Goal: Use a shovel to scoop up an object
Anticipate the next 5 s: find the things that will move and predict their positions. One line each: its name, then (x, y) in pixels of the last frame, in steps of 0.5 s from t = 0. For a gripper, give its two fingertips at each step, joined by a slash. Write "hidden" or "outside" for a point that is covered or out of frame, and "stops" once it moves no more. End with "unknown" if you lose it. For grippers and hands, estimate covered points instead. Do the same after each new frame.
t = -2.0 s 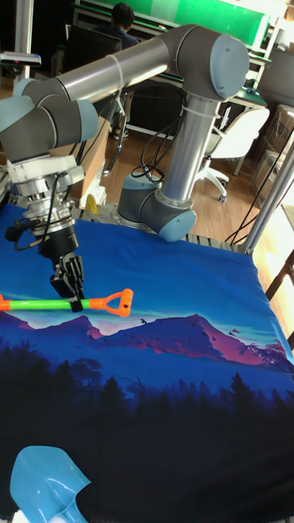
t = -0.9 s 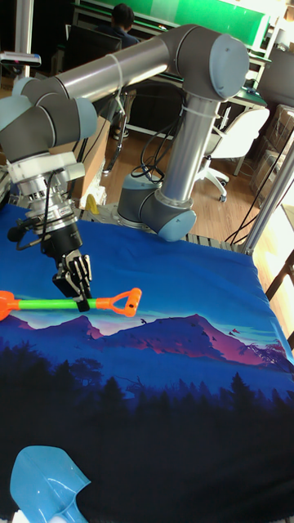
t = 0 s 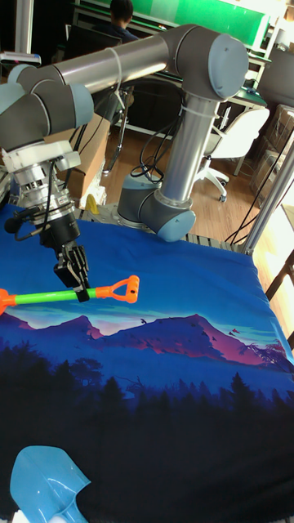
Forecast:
orange and green toy shovel: (43, 297) (42, 298) (40, 299) (38, 299) (35, 298) (29, 295) (23, 293) (22, 295) (28, 298) (32, 300) (32, 301)
black two-finger gripper: (84, 300)/(87, 290) (83, 299)/(86, 289) (82, 297)/(84, 287) (81, 296)/(82, 286) (77, 294)/(78, 284) (71, 292)/(72, 282) (64, 289)/(66, 279) (64, 293)/(66, 283) (70, 299)/(73, 289) (72, 303)/(76, 294) (71, 307)/(76, 297)

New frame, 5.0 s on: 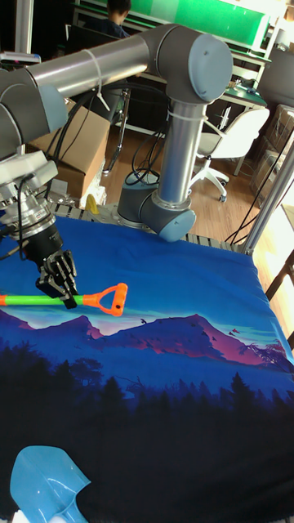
orange and green toy shovel: (32, 301) (33, 301) (38, 306) (45, 313) (51, 319) (52, 325) (53, 332) stops
dark green toy vegetable: hidden hidden hidden hidden (2, 311) (3, 315) (4, 318) stops
black two-finger gripper: (71, 307)/(76, 297) (72, 311)/(77, 302) (76, 319)/(81, 310) (82, 329)/(88, 320) (88, 337)/(94, 328) (82, 345)/(91, 329) (76, 352)/(88, 330) (74, 345)/(86, 323) (73, 328)/(81, 316) (72, 312)/(75, 309) (57, 314)/(60, 313)

